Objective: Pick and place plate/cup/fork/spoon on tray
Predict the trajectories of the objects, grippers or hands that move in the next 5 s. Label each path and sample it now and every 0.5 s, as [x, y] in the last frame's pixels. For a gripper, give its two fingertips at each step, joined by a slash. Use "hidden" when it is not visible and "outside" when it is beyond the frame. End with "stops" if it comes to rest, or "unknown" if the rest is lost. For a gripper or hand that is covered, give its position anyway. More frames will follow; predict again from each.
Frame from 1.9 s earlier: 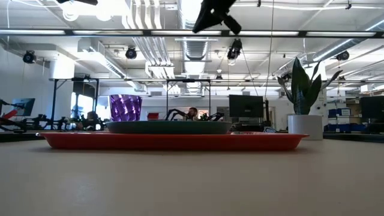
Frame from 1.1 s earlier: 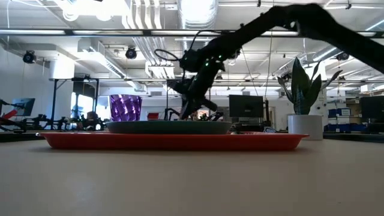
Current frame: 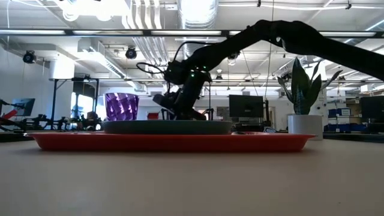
red tray: [170, 142] [164, 145] [162, 145] [162, 146] [162, 146] [162, 146] [162, 146] [162, 146] [167, 146] [175, 145] [184, 145]
dark green plate: [167, 129] [163, 128] [162, 128] [161, 128] [161, 128] [161, 128] [161, 128] [161, 128] [165, 128] [171, 128] [176, 128]
purple faceted cup: [122, 115] [112, 113] [111, 113] [110, 113] [110, 113] [110, 113] [110, 113] [110, 113] [112, 113] [115, 113] [119, 113]
metal fork: [243, 134] [248, 134] [250, 135] [252, 135] [252, 135] [252, 135] [252, 135] [252, 135] [254, 135] [258, 135] [262, 135]
robot's left gripper: outside outside outside outside [97, 3]/[97, 3] [90, 4]/[90, 4] [85, 5]/[85, 5] [33, 72]/[33, 72] [31, 123]/[31, 123] [45, 134]/[45, 134] [56, 134]/[56, 134]
robot's right gripper: [168, 132]/[169, 132] [164, 134]/[164, 134] [169, 138]/[169, 138] [168, 138]/[168, 138] [185, 107]/[185, 107] [204, 12]/[204, 12] [224, 24]/[224, 24] [218, 12]/[218, 12] outside stops

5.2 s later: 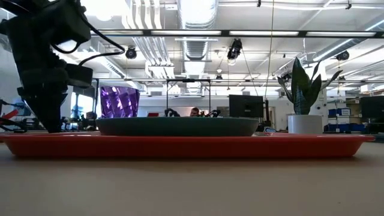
robot's left gripper: [59, 133]/[59, 133] [103, 33]/[103, 33] outside outside [81, 23]/[81, 23] [81, 35]/[81, 35] [22, 2]/[22, 2] outside outside outside outside
robot's right gripper: outside outside outside [271, 0]/[271, 0] [302, 5]/[302, 6] [300, 27]/[299, 27] [318, 13]/[317, 13] [339, 48]/[339, 48] [336, 51]/[336, 51] [320, 65]/[320, 65] [320, 64]/[320, 64]

